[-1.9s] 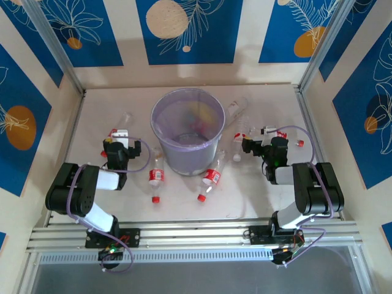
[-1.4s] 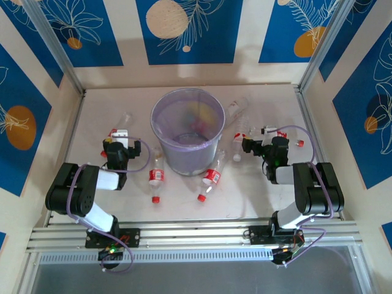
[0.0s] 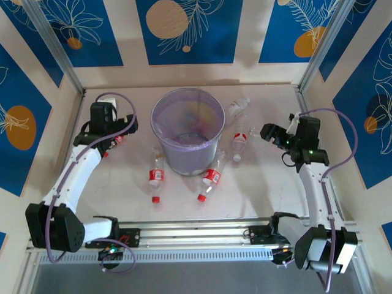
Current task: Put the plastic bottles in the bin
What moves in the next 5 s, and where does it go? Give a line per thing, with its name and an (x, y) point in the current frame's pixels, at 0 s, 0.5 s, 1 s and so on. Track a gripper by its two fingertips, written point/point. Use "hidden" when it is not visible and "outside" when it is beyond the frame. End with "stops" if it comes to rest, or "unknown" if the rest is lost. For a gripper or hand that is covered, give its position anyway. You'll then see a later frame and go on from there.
clear bottle with red cap and label: (118, 133) (118, 133) (118, 133) (120, 135) (120, 135) (136, 125) (162, 108) (188, 92) (193, 97) (194, 107) (194, 117)
robot's left gripper: (108, 124)/(131, 120) (103, 132)/(124, 130) (110, 132)/(129, 132) (111, 138)/(128, 137) (114, 138)/(126, 137) (111, 125)/(122, 123) (114, 62)/(123, 60) (185, 87)/(193, 88) (186, 114)/(194, 115) (186, 122)/(194, 123) (183, 123)/(198, 124)
robot's right gripper: (266, 130)/(284, 138) (253, 136)/(269, 146) (254, 138)/(269, 148) (254, 136)/(268, 147) (253, 137)/(266, 148) (246, 136)/(258, 145) stops

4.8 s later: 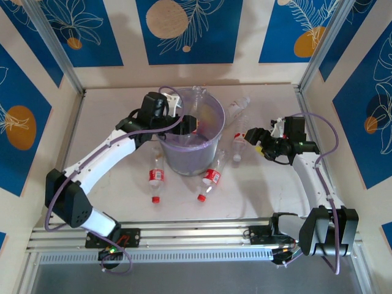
clear bottle with red cap and label: (194, 114) (193, 121) (191, 127) (189, 134) stops
clear bottle with red cap and label: (157, 174) (157, 174) (157, 174) (157, 174) (157, 174) (154, 173) (141, 146) (118, 108) (162, 75) (173, 90) (184, 105)
robot's left gripper: (184, 123)/(196, 124) (179, 115)/(198, 118) (122, 125)/(144, 123) (142, 176)/(159, 168) (149, 182)/(162, 175) (149, 181)/(159, 177) (138, 154)/(148, 152) (111, 119)/(123, 120) (158, 86)/(168, 89) (183, 109)/(192, 111) (183, 127)/(192, 129)
robot's right gripper: (245, 138)/(256, 148) (246, 138)/(257, 148) (246, 135)/(257, 145) (246, 135)/(257, 144) (247, 135)/(258, 144) (248, 137)/(258, 147) (249, 136)/(258, 146) (237, 130)/(245, 139) (244, 128)/(251, 138) (245, 129)/(253, 139) (247, 133)/(255, 144)

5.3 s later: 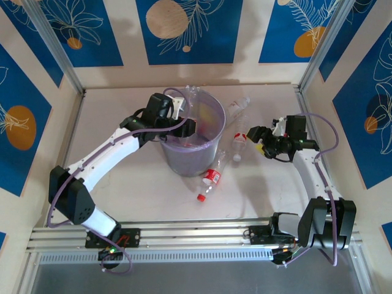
clear bottle with red cap and label: (190, 115) (205, 136) (205, 137) (205, 137) (205, 137) (205, 137) (205, 137) (206, 137) (206, 137) stops
clear bottle with red cap and label: (213, 175) (213, 175) (213, 175) (217, 175) (236, 138) (255, 101) (236, 102) (207, 112) (183, 122) (179, 131) (180, 132)
robot's left gripper: (184, 126)/(194, 127) (181, 124)/(198, 127) (173, 101)/(191, 104) (151, 114)/(169, 114) (152, 116)/(169, 115) (154, 115)/(169, 115) (157, 114)/(166, 114) (158, 114)/(163, 114) stops
robot's right gripper: (247, 136)/(256, 146) (227, 154)/(238, 163) (212, 174)/(223, 183) (208, 175)/(219, 183) (226, 165)/(233, 171) (254, 114)/(261, 119) (188, 96)/(196, 95) (180, 127)/(188, 127) (179, 132)/(188, 132) (178, 119)/(191, 119) (222, 103)/(235, 106)

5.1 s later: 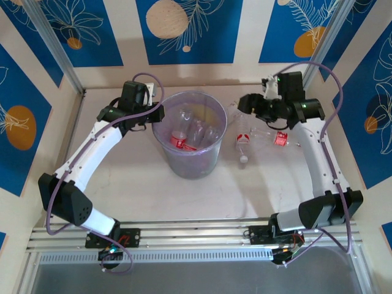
translucent purple bin: (190, 134) (182, 132) (173, 130) (173, 130) (175, 130) (178, 130) stops
clear bottle with red cap and label: (194, 138) (185, 136) (177, 134) (177, 134) (179, 134) (182, 134) stops
clear bottle with red cap and label: (208, 140) (199, 138) (190, 136) (190, 136) (192, 136) (196, 136) stops
clear bottle with red cap and label: (180, 132) (171, 131) (163, 129) (163, 129) (165, 129) (169, 129) stops
clear bottle with white cap and red-white label: (243, 138) (242, 138) (242, 138) (243, 133) (230, 107) (195, 81) (174, 112) (175, 120) (175, 122) stops
robot's left gripper: (159, 112)/(161, 111) (144, 111)/(146, 111) (140, 112)/(143, 111) (141, 112)/(143, 111) (146, 110)/(148, 110) (150, 110)/(152, 109) stops
robot's right gripper: (239, 106)/(251, 111) (234, 134)/(249, 139) (234, 139)/(250, 142) (236, 141)/(246, 143) (233, 109)/(244, 111) (183, 90)/(192, 89) (174, 126)/(182, 126) (172, 132)/(185, 132) (175, 124)/(189, 124) (241, 102)/(254, 110) (278, 126)/(287, 145)

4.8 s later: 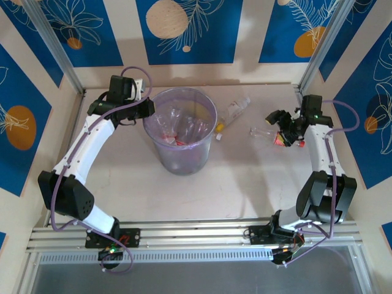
clear bottle with red cap and label: (276, 138) (275, 140) (274, 142) (273, 142) (274, 140) (264, 109) (228, 89) (195, 99) (186, 117) (186, 125) (187, 127)
robot's right gripper: (268, 122)/(279, 137) (284, 129)/(290, 149) (282, 132)/(288, 150) (281, 135)/(286, 150) (282, 135)/(287, 145) (280, 109)/(285, 119) (233, 69)/(243, 73) (186, 87)/(197, 83) (182, 111)/(191, 108) (175, 121)/(191, 116) (171, 117)/(189, 110)

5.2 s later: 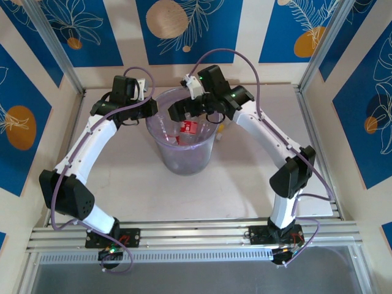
translucent purple bin: (183, 130) (175, 130) (155, 130) (143, 131) (139, 131) (139, 131) (142, 131) (153, 130) (167, 130) (170, 131) (170, 131)
clear bottle with red cap and label: (187, 135) (179, 134) (160, 135) (148, 135) (143, 135) (144, 135) (147, 135) (157, 135) (170, 135) (174, 135) (174, 135)
clear bottle with red cap and label: (201, 136) (193, 135) (174, 134) (162, 134) (158, 134) (158, 134) (161, 134) (172, 135) (185, 136) (189, 137) (189, 137)
clear bottle with red cap and label: (170, 132) (162, 132) (143, 133) (131, 134) (127, 135) (128, 135) (131, 134) (141, 133) (153, 133) (157, 133) (157, 133)
clear bottle with white cap and red-white label: (175, 125) (167, 124) (147, 126) (134, 127) (129, 128) (130, 128) (134, 127) (145, 126) (159, 125) (162, 126) (162, 126)
clear bottle with red cap and label: (188, 127) (180, 127) (161, 127) (148, 127) (143, 127) (144, 127) (148, 127) (159, 127) (171, 127) (176, 128) (176, 128)
bottle with red and green label: (200, 126) (200, 126) (200, 126) (199, 126) (198, 127) (196, 129) (199, 125) (209, 108) (211, 88) (169, 81) (162, 102)
robot's left gripper: (154, 109)/(157, 108) (149, 109)/(151, 108) (122, 114)/(124, 114) (103, 121)/(104, 120) (104, 121)/(106, 120) (104, 120)/(106, 119) (108, 118)/(110, 117) (122, 113)/(124, 112) (137, 110)/(139, 110) (142, 110)/(144, 109) (142, 110)/(143, 109)
robot's right gripper: (172, 114)/(190, 106) (213, 87)/(233, 86) (207, 109)/(223, 108) (194, 126)/(207, 121) (194, 133)/(208, 126) (195, 140)/(207, 134) (197, 140)/(207, 135) (207, 120)/(218, 117) (207, 102)/(218, 99) (168, 98)/(178, 92) (164, 116)/(173, 110)

